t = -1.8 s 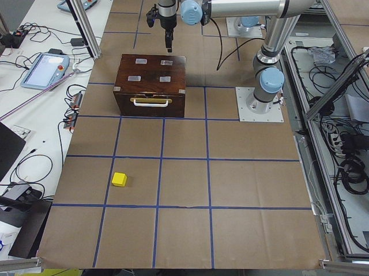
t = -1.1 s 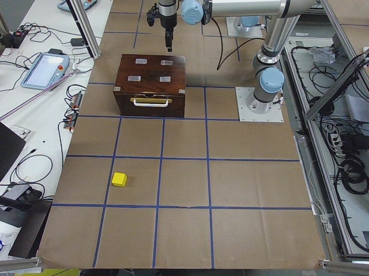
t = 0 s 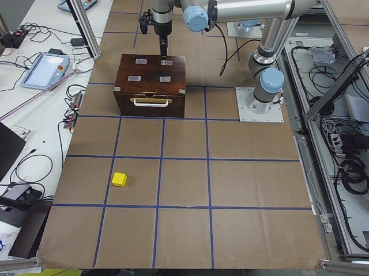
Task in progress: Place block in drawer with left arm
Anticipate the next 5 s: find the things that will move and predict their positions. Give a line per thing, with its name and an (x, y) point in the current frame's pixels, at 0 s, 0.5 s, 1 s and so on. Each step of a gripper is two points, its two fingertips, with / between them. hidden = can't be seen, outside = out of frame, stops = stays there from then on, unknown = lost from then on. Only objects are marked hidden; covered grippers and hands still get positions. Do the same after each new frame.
robot's left gripper: (164, 62)/(164, 49) (158, 80)/(158, 65) (155, 96)/(156, 79) (154, 103)/(155, 85) (154, 107)/(154, 90) (155, 111)/(155, 94) (154, 115)/(154, 97) (152, 118)/(152, 101) (151, 120)/(151, 103) (149, 122)/(150, 105) (148, 122)/(149, 106)

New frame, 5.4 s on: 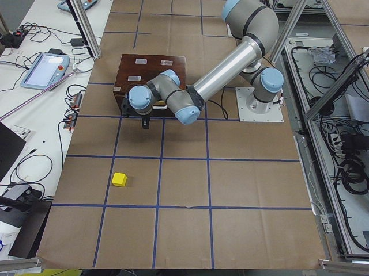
wooden drawer with white handle: (150, 90) (150, 92) (150, 95) (150, 97) (149, 99) (149, 101) (149, 104) (149, 106) (149, 109) stops
robot's left gripper: (148, 123)/(148, 107) (147, 125)/(148, 108) (147, 130)/(148, 113) (148, 133)/(148, 117) (148, 135)/(148, 118) (146, 137)/(146, 120) (147, 141)/(147, 123) (147, 143)/(147, 126) (147, 148)/(147, 131) (144, 149)/(144, 132) (141, 146)/(142, 129)

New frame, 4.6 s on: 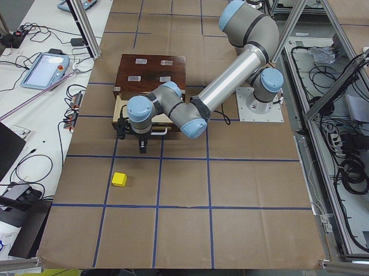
yellow block: (119, 179) (119, 179) (119, 179) (119, 179) (119, 179) (119, 179) (119, 178) (118, 176) (119, 170) (127, 146) (135, 122)
robot's left gripper: (144, 149)/(144, 131) (140, 147)/(141, 129) (127, 153)/(129, 134) (114, 171)/(117, 151) (108, 185)/(113, 165) (113, 187)/(117, 168) (117, 188)/(120, 170) (118, 186)/(120, 175) (117, 177)/(119, 165) (126, 158)/(128, 146) (137, 131)/(138, 120)

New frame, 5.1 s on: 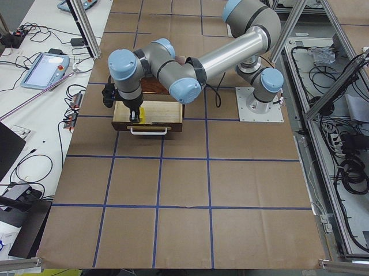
yellow block: (138, 116) (141, 113) (145, 110) (148, 107) stops
robot's left gripper: (138, 120)/(139, 109) (145, 104)/(145, 94) (148, 106)/(148, 97) (147, 109)/(147, 95) (147, 102)/(147, 86) (152, 84)/(151, 69) (159, 63)/(157, 49) (168, 52)/(166, 38) (173, 50)/(171, 38) stops

